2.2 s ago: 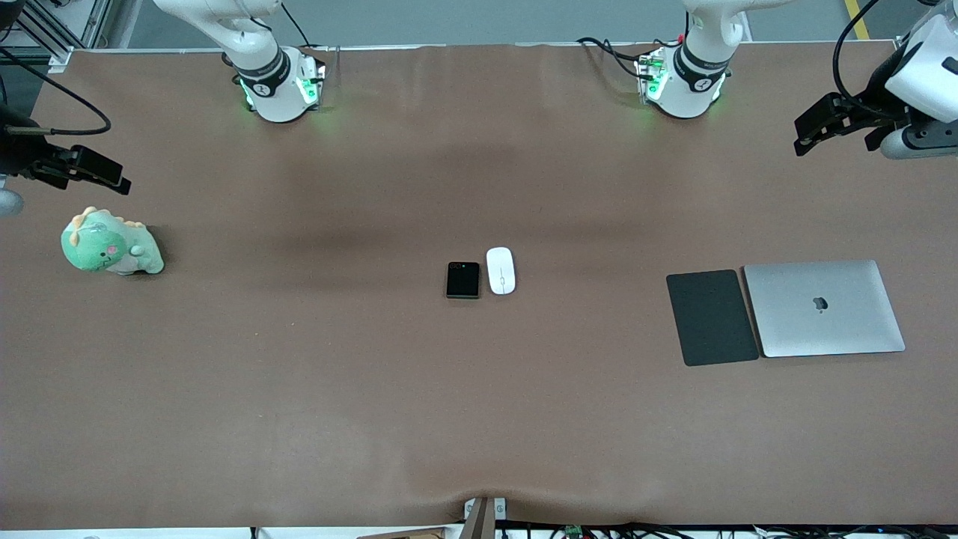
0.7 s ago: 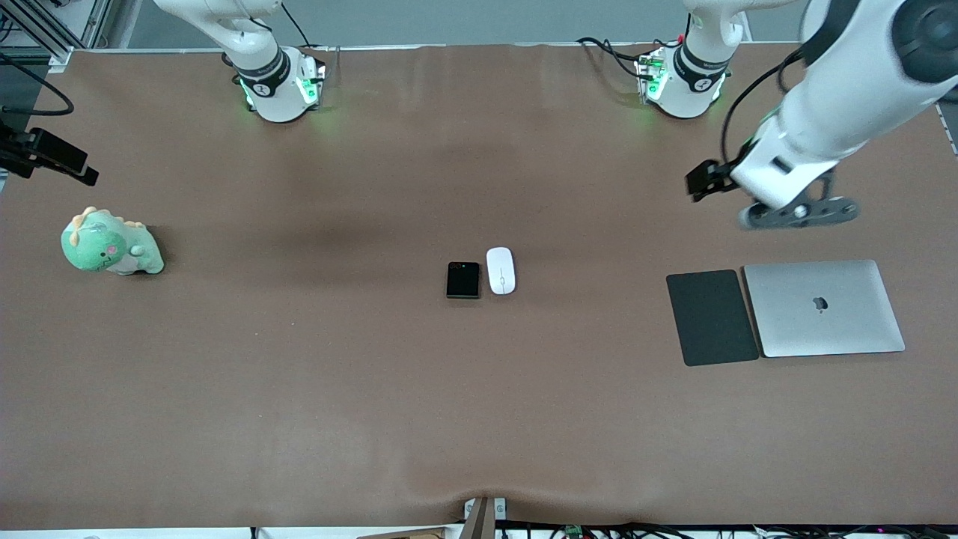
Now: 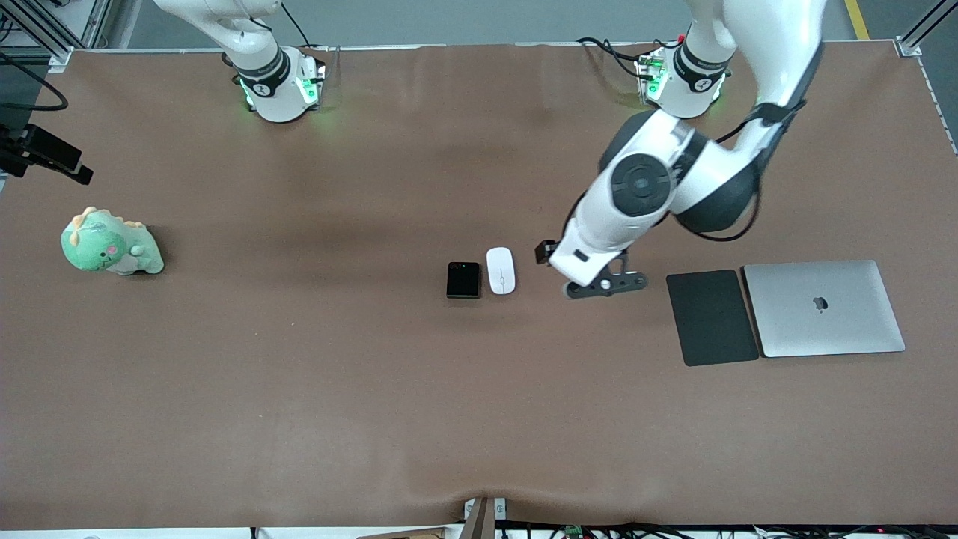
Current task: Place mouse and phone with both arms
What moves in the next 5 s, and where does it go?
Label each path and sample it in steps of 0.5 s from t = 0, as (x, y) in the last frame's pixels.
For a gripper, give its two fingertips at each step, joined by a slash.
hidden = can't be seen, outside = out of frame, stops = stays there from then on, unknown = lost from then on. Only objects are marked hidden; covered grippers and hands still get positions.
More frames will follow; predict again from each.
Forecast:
robot's left gripper: (549, 262)/(595, 255) (506, 271)/(548, 265) (483, 277)/(522, 271) (478, 280)/(516, 274) (478, 280)/(515, 275) (481, 284)/(519, 278) (483, 281)/(520, 275) stops
robot's right gripper: (29, 172)/(89, 179) (41, 195)/(99, 202) (39, 242)/(96, 250) (36, 273)/(93, 280) (36, 290)/(93, 297) (39, 292)/(95, 299) (56, 297)/(112, 301) (61, 305)/(120, 308) (103, 317)/(157, 319) (219, 333)/(266, 330) (270, 328)/(313, 324)

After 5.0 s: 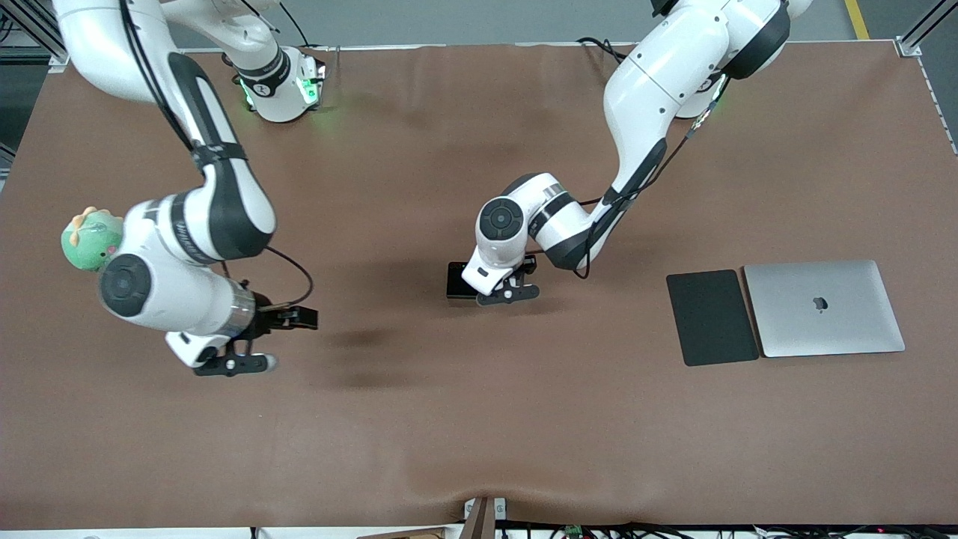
white computer mouse: hidden hidden hidden hidden hidden (663, 320) (673, 320) (689, 319) (705, 319) (712, 322) (713, 322)
robot's left gripper: (488, 279)/(515, 275) (489, 280)/(515, 276) (490, 278)/(514, 274) (504, 287)/(529, 283) (561, 306)/(589, 304) (633, 330)/(662, 329) (682, 337)/(710, 335) (698, 333)/(723, 330) stops
robot's right gripper: (268, 328)/(312, 325) (344, 325)/(386, 326) (350, 324)/(391, 326) (365, 321)/(405, 322) (402, 306)/(442, 309) (428, 294)/(467, 296) (435, 293)/(474, 296) (437, 294)/(475, 298) (442, 291)/(479, 295) (445, 288)/(483, 291) (451, 288)/(482, 291)

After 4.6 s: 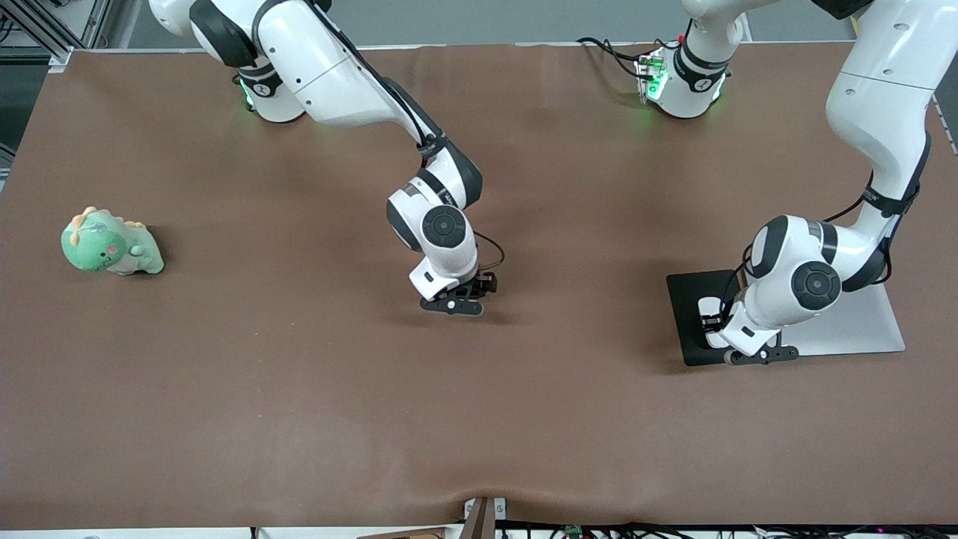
black folded phone: (463, 280) (456, 288) (417, 303) (333, 320) (264, 318) (218, 303) (202, 297) (194, 293) stops
robot's left gripper: (704, 330)/(729, 327) (702, 330)/(727, 328) (702, 330)/(728, 328) (699, 336)/(739, 332) (728, 352)/(772, 347) (746, 347)/(794, 340) (776, 316)/(832, 310) (803, 263)/(863, 256) (814, 210)/(875, 203) (807, 185)/(869, 179) (807, 179)/(868, 173)
robot's right gripper: (445, 288)/(483, 291) (450, 289)/(481, 291) (404, 312)/(437, 320) (305, 337)/(339, 344) (246, 332)/(279, 336) (197, 312)/(227, 315) (192, 302)/(221, 306) (173, 298)/(201, 302) (167, 296)/(200, 300) (162, 313)/(200, 315) (130, 306)/(176, 307)

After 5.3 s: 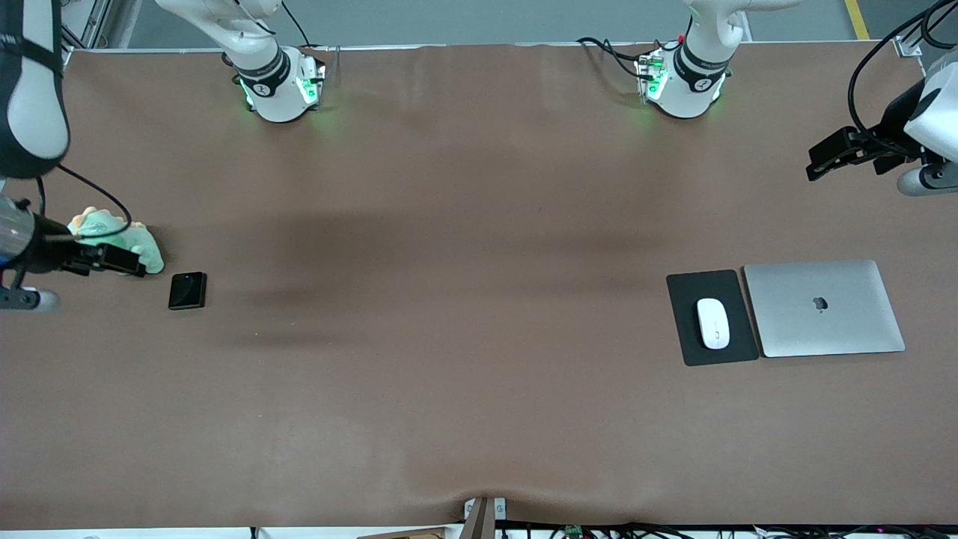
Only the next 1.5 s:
robot's right gripper: (91, 270)/(142, 271) (75, 220)/(129, 224) (68, 210)/(124, 213) (73, 208)/(129, 211)

